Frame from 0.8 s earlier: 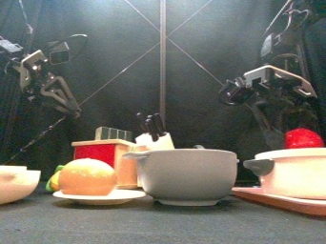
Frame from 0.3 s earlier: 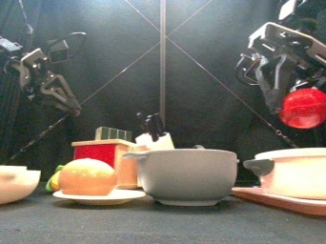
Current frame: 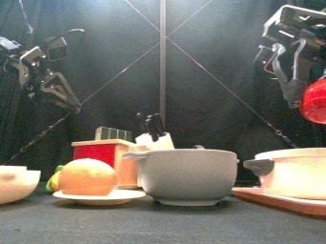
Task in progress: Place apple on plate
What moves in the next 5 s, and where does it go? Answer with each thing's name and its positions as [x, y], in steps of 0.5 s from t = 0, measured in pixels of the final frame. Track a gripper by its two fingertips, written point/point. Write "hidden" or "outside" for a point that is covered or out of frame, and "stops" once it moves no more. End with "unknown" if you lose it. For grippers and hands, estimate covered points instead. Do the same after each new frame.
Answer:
red apple: [324, 100] [324, 122] [324, 176] [317, 175] [315, 175] [314, 175] [305, 175] [301, 175] [308, 175] [308, 175] [319, 175]
robot's right gripper: [289, 94]/outside [287, 107]/outside [291, 130]/outside [295, 126]/outside [296, 125]/outside [293, 132]/outside [284, 120]/outside [293, 102]/outside [297, 124]/outside [298, 143]/outside [298, 146]/outside

